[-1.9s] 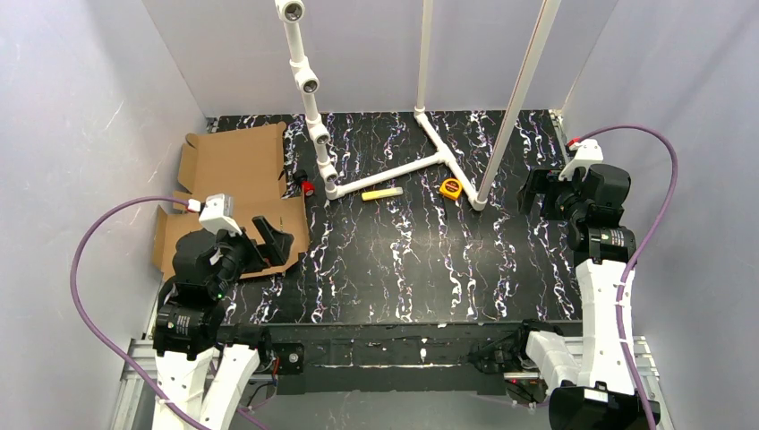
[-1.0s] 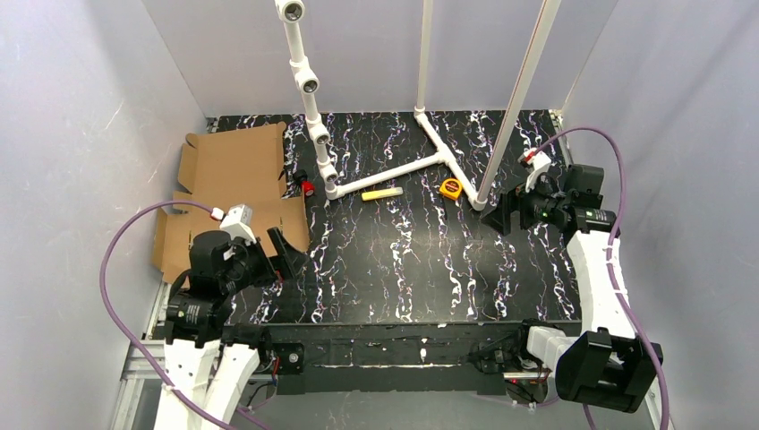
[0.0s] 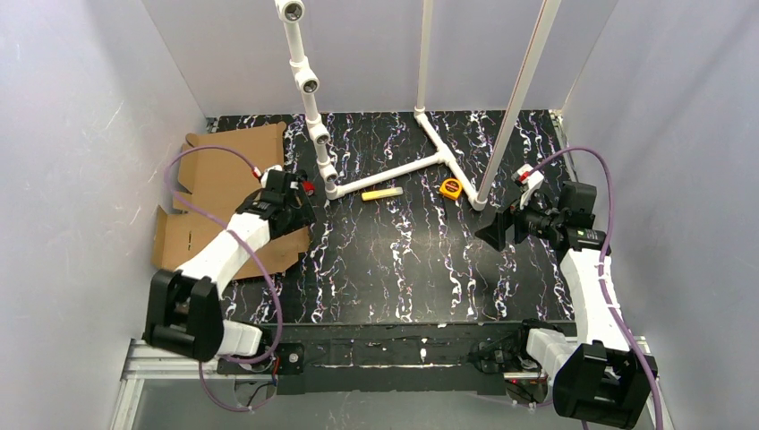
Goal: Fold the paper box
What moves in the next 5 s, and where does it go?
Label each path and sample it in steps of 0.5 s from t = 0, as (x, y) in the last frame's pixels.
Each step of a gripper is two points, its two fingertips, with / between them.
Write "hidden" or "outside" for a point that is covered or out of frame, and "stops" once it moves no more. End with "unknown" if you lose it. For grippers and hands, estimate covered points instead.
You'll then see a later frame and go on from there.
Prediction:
brown cardboard box: (232, 203) (233, 204) (237, 207) (245, 223) (267, 239) (278, 235) (284, 235) (288, 235) (287, 235) (286, 233) (279, 232)
small red and black object: (304, 183) (306, 183) (311, 180) (321, 173) (337, 164) (346, 159) (357, 156) (368, 152) (380, 150) (388, 149) (397, 148)
robot's left gripper: (287, 228)/(309, 219) (296, 219)/(308, 213) (298, 218)/(299, 217) (295, 220)/(296, 219) (319, 230)/(319, 229) (330, 220)/(330, 219) (343, 222)/(343, 221) (343, 222)/(344, 221) (341, 219)/(341, 217) (315, 230)/(331, 210) (254, 219)/(285, 207)
robot's right gripper: (476, 230)/(497, 214) (476, 231)/(496, 215) (476, 231)/(498, 216) (476, 232)/(498, 218) (477, 232)/(498, 218) (459, 249)/(473, 229) (401, 266)/(406, 238) (355, 259)/(362, 229) (351, 240)/(356, 226) (358, 227)/(358, 227) (325, 207)/(325, 207)

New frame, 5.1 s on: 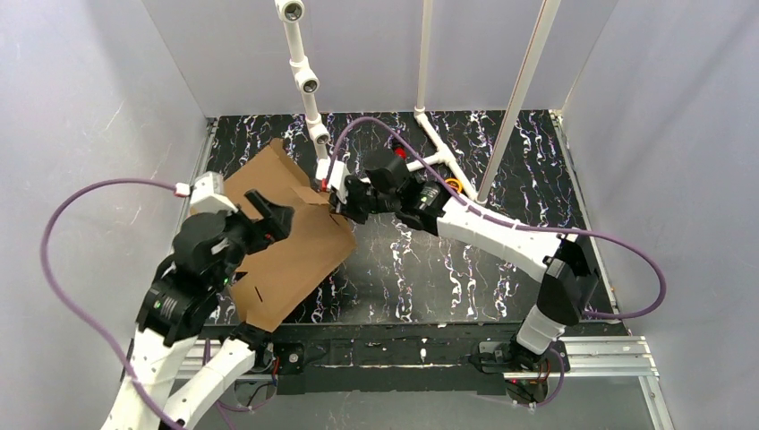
brown cardboard box: (276, 232) (264, 217) (340, 225) (371, 242) (381, 243) (379, 247) (379, 247) (376, 246) (364, 244) (354, 232) (349, 226)
small red and black object: (398, 148) hidden hidden (416, 147) (416, 147) (416, 147) (416, 147) (416, 147) (416, 147) hidden (416, 147)
robot's left gripper: (261, 219)/(292, 207) (240, 222)/(273, 211) (242, 223)/(274, 213) (279, 230)/(312, 229) (278, 205)/(302, 192) (261, 193)/(270, 176) (286, 196)/(292, 188) (302, 201)/(303, 200) (298, 198)/(298, 198) (292, 186)/(293, 187) (297, 178)/(298, 179)
robot's right gripper: (329, 210)/(329, 210) (314, 165)/(314, 165) (340, 129)/(340, 129) (419, 158)/(419, 158) (443, 166)/(443, 166) (443, 168)/(443, 168) (441, 170)/(441, 170) (443, 169)/(443, 169) (446, 175)/(446, 175) (455, 171)/(455, 171) (447, 168)/(448, 166)

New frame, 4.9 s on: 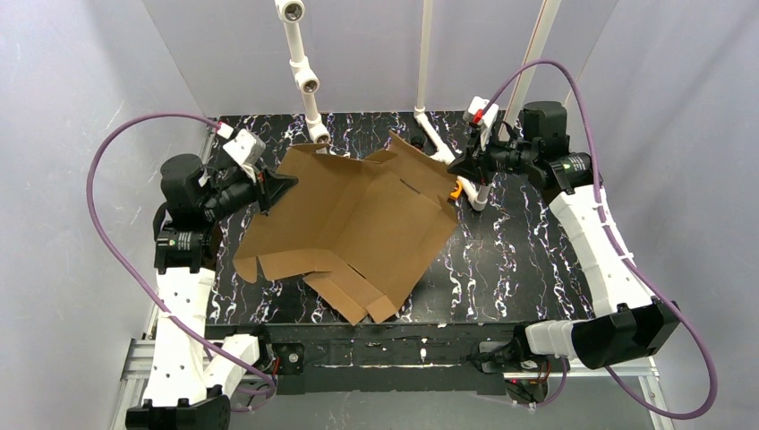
brown cardboard box: (347, 227) (355, 222) (353, 230) (351, 215) (349, 198) (347, 196) (344, 195) (342, 194) (342, 202) (342, 210) (339, 211)
robot's left gripper: (297, 177)/(298, 178) (311, 169)/(312, 170) (315, 177)/(316, 178) (315, 178)/(316, 179) (314, 178)/(315, 179) (306, 142)/(307, 143) (317, 146)/(318, 147) (310, 152)/(312, 152) (318, 123)/(319, 124) (320, 134)/(321, 135) (322, 142)/(323, 143)
robot's right gripper: (447, 167)/(448, 166) (442, 190)/(450, 176) (435, 171)/(449, 141) (423, 177)/(435, 154) (423, 155)/(423, 155) (418, 131)/(418, 131) (416, 159)/(416, 159) (416, 163)/(416, 163) (414, 131)/(414, 131) (413, 157)/(413, 157) (414, 172)/(414, 172)

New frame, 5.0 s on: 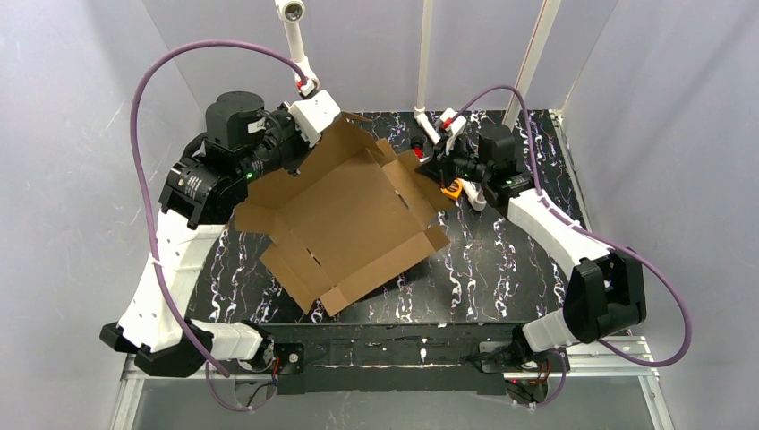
brown cardboard box: (339, 211) (336, 192) (344, 193) (353, 195) (353, 197) (357, 196) (364, 202) (378, 215) (381, 218) (388, 221) (389, 216)
robot's left gripper: (318, 136)/(319, 137) (316, 126)/(317, 127) (332, 126)/(333, 128) (351, 138)/(352, 139) (358, 149)/(360, 150) (360, 150)/(361, 151) (356, 150)/(357, 150) (354, 154)/(355, 154) (358, 159)/(359, 159) (329, 168)/(353, 180) (327, 189)/(349, 199)
robot's right gripper: (415, 168)/(415, 168) (414, 148)/(417, 143) (417, 196)/(422, 166) (402, 229)/(402, 229) (405, 223)/(405, 223) (405, 217)/(405, 217) (403, 216)/(406, 205) (413, 187)/(416, 152) (395, 157)/(398, 141) (401, 146)/(401, 146) (403, 141)/(403, 141)

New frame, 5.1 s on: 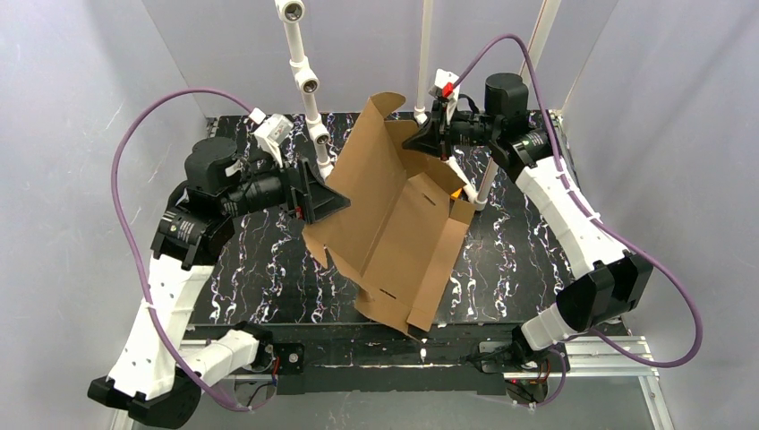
brown cardboard box: (389, 215) (391, 207) (389, 219) (389, 220) (391, 219) (392, 219) (393, 219) (391, 218) (374, 203) (355, 187) (356, 200)
robot's left gripper: (327, 188)/(349, 199) (321, 194)/(339, 197) (310, 184)/(340, 195) (319, 192)/(338, 197) (331, 199)/(332, 199) (326, 198)/(334, 201) (327, 192)/(332, 194) (326, 193)/(327, 193) (301, 164)/(302, 165) (290, 169)/(291, 171) (292, 173)/(293, 175)
robot's right gripper: (402, 142)/(402, 142) (404, 138)/(404, 138) (402, 146)/(402, 146) (402, 146)/(402, 146) (402, 145)/(402, 145) (401, 146)/(401, 146) (401, 146)/(401, 146) (398, 144)/(399, 143) (399, 173)/(403, 134) (435, 186)/(443, 150) (428, 187)/(440, 158)

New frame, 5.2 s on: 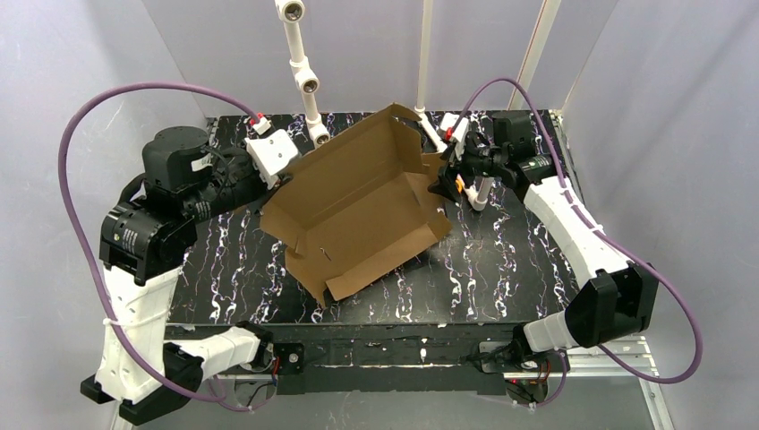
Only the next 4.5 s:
brown cardboard box: (357, 205) (359, 210) (361, 214) (365, 211) (359, 200) (357, 205) (356, 207) (355, 204) (356, 208) (375, 224)
robot's left gripper: (292, 173)/(293, 175) (291, 182)/(292, 183) (293, 188)/(294, 189) (302, 186)/(302, 187) (305, 165)/(305, 166) (307, 179)/(308, 181) (313, 195)/(314, 196) (323, 191)/(324, 192) (327, 190)/(328, 191) (325, 200)/(326, 201)
robot's right gripper: (428, 187)/(440, 158) (431, 190)/(442, 162) (435, 179)/(445, 155) (440, 172)/(440, 172) (444, 153)/(444, 153) (431, 176)/(431, 176) (433, 178)/(433, 178) (431, 185)/(431, 185) (434, 186)/(445, 172) (441, 175)/(442, 174)

